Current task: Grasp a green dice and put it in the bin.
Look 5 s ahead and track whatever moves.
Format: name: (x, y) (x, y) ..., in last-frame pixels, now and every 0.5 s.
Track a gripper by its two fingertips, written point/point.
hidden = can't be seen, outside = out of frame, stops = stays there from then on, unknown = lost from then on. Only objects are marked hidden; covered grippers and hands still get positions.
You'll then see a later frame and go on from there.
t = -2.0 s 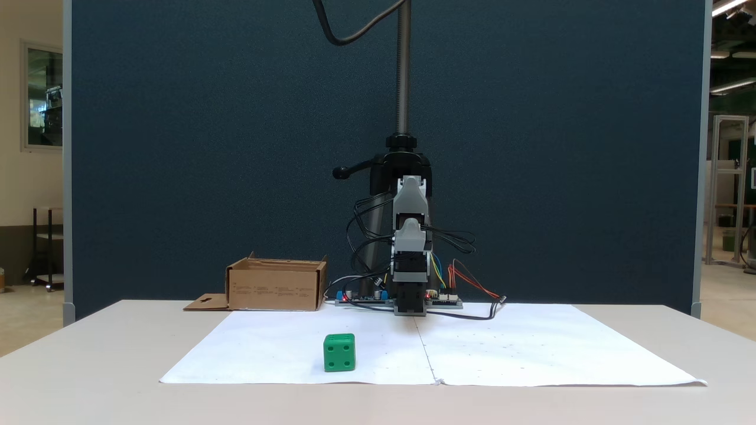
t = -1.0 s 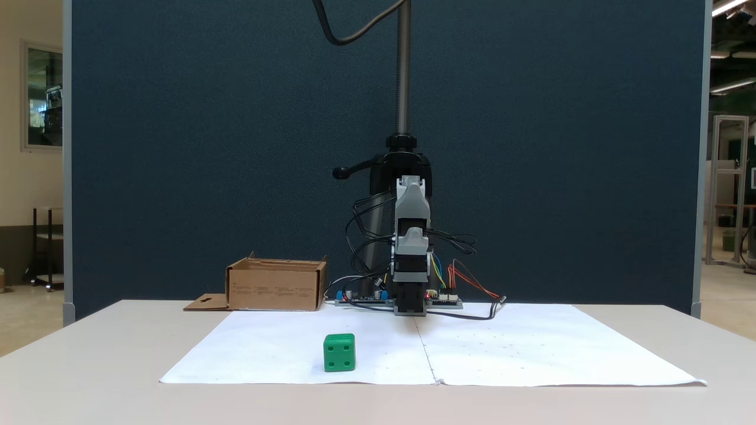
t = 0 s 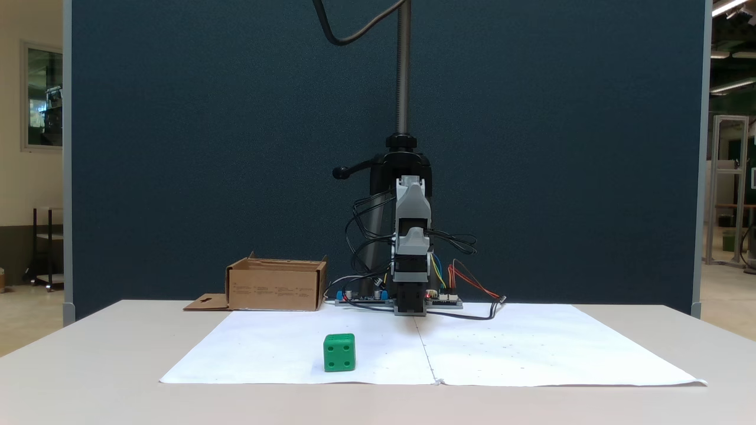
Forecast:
gripper: (416, 165)/(418, 194) (422, 176)/(424, 213) (428, 133)/(429, 176) (403, 129)/(405, 173) (419, 178)/(418, 205) (394, 187)/(398, 213) (349, 199)/(359, 225) (332, 213)/(337, 236) (326, 216)/(330, 239) (329, 242)/(332, 262) (340, 269)/(341, 284)

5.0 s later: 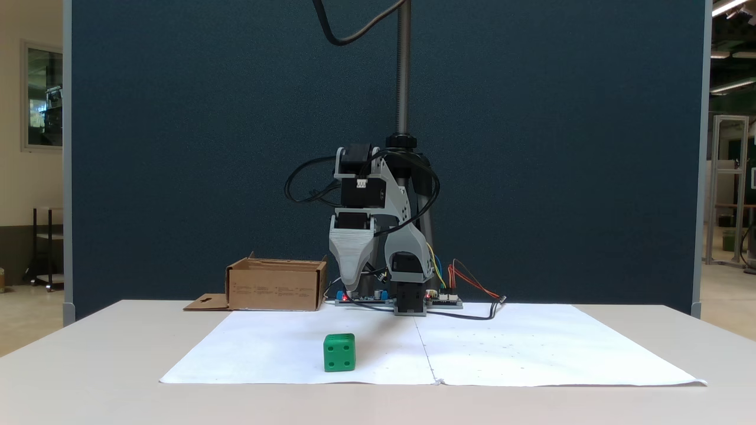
gripper: (340, 269)/(341, 284) (317, 293)/(323, 302) (321, 296)/(327, 306) (327, 299)/(331, 308) (322, 305)/(328, 312) (326, 306)/(332, 313) (324, 310)/(332, 316) (326, 310)/(335, 316) (326, 309)/(335, 317) (325, 317)/(334, 323) (331, 335)/(338, 338)

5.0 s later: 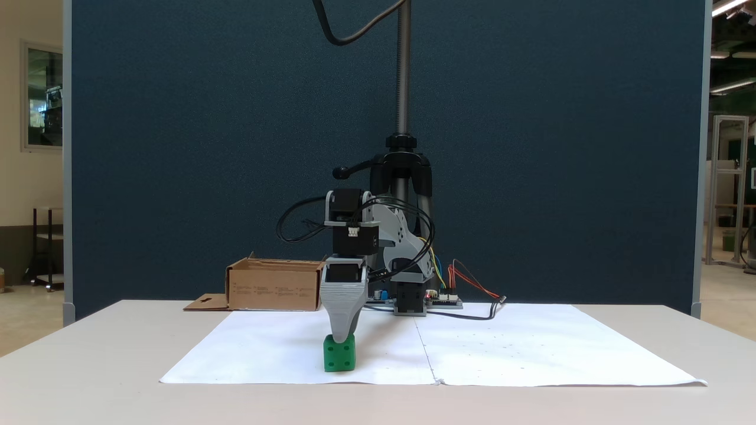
green dice: (339, 352) (339, 352) (339, 352) (339, 352) (339, 352) (339, 352) (340, 352) (336, 311) (330, 244) (292, 205) (267, 219)
gripper: (331, 335)/(338, 338) (335, 340)/(340, 341) (334, 346)/(336, 347) (323, 351)/(328, 353) (323, 358)/(328, 358) (323, 364)/(328, 363) (324, 373)/(328, 371) (321, 373)/(324, 372) (307, 271)/(318, 277) (235, 191)/(250, 204) (229, 212)/(243, 221)

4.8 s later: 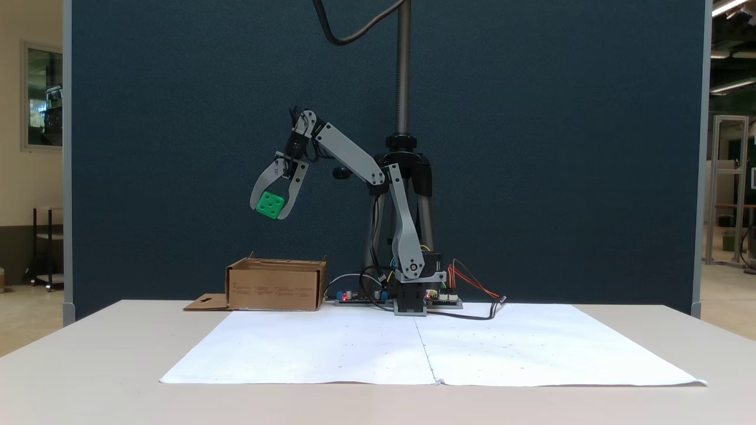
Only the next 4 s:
green dice: (270, 205) (262, 240) (274, 259) hidden hidden hidden hidden hidden hidden
gripper: (227, 192)/(241, 203) (225, 232)/(238, 240) (237, 251)/(252, 258) (212, 221)/(241, 237) (258, 179)/(285, 209) (392, 250)/(399, 277) (419, 218)/(422, 256) (416, 223)/(418, 261) (422, 221)/(424, 259)

